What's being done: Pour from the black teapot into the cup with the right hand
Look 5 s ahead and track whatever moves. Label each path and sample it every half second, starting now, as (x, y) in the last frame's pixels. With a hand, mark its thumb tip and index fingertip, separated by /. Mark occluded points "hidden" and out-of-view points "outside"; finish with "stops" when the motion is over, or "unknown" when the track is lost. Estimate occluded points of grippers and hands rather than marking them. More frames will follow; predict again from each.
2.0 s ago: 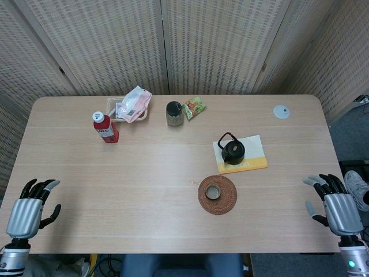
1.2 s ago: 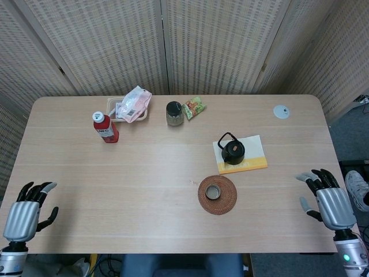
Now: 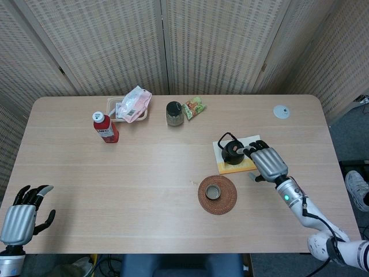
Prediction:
left robot hand: (54, 210)/(53, 186) (52, 211)/(51, 188) (48, 213)/(47, 189) (48, 213)/(46, 189) (47, 214)/(46, 191) (47, 214)/(47, 192) (47, 214)/(47, 192) (49, 213)/(48, 192) (47, 215)/(46, 193) stops
right robot hand: (250, 173)/(238, 151) (232, 164)/(224, 143) (223, 159)/(212, 137) (218, 157)/(206, 137) (218, 155)/(208, 136) (221, 154)/(210, 134) (227, 156)/(217, 136) (241, 161)/(230, 140) (254, 157)/(243, 133) (259, 164)/(249, 141) (256, 168)/(245, 148)

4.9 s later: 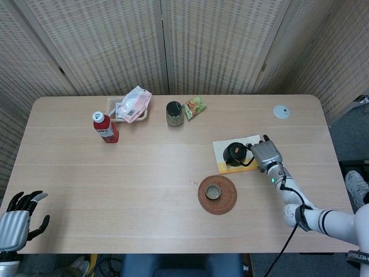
black teapot: (236, 155) (230, 157) stops
left robot hand: (48, 216)/(47, 194) (47, 216)/(47, 194) (47, 216)/(47, 194) (46, 217)/(45, 195) (44, 217)/(44, 195) (43, 218)/(42, 196) stops
right robot hand: (257, 166)/(247, 146) (251, 177)/(238, 156) (253, 174)/(241, 154) (248, 175)/(236, 155) (243, 175)/(232, 156) (237, 174)/(230, 156) (234, 175)/(228, 158) (235, 177)/(229, 160) (238, 179)/(232, 162) (239, 182)/(233, 164) (242, 189)/(234, 166)

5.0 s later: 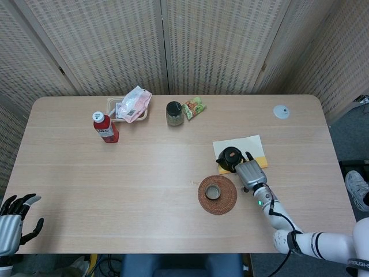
black teapot: (231, 159) (231, 161) (231, 162) (232, 163) (232, 163) (236, 165) (235, 165) (235, 169) stops
right robot hand: (242, 189)/(234, 166) (234, 189)/(234, 165) (231, 188)/(234, 164) (231, 185)/(234, 161) (230, 180)/(234, 159) (229, 174)/(236, 158) (226, 170)/(237, 159) (226, 166)/(236, 158) (228, 162)/(236, 158) (231, 160)/(237, 158) (228, 163)/(232, 161)

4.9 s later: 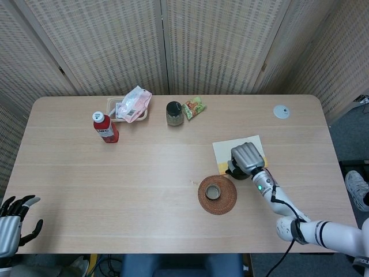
black teapot: (239, 167) (232, 173) (229, 175) (228, 173) (227, 172) stops
left robot hand: (41, 220)/(40, 199) (41, 220)/(40, 199) (40, 222)/(39, 200) (39, 222)/(38, 201) (39, 223)/(37, 201) (38, 224)/(36, 202) stops
right robot hand: (229, 162)/(234, 160) (222, 170)/(226, 166) (217, 177)/(220, 171) (213, 184)/(216, 175) (210, 186)/(213, 177) (208, 189)/(210, 179) stops

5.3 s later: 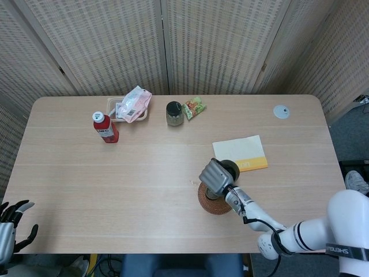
black teapot: (227, 171) (230, 175) (241, 180) (253, 182) (258, 182) (259, 182) (256, 181) (257, 183) stops
left robot hand: (36, 224)/(34, 203) (39, 224)/(37, 202) (43, 223)/(42, 201) (46, 222)/(46, 200) stops
right robot hand: (209, 190)/(211, 179) (212, 185)/(216, 177) (230, 175)/(235, 171) (244, 174)/(251, 172) (251, 174)/(257, 173) (252, 177)/(259, 174) (252, 187)/(260, 177) (252, 189)/(260, 178) (254, 192)/(258, 178) (254, 192)/(254, 171) (256, 185)/(256, 159)

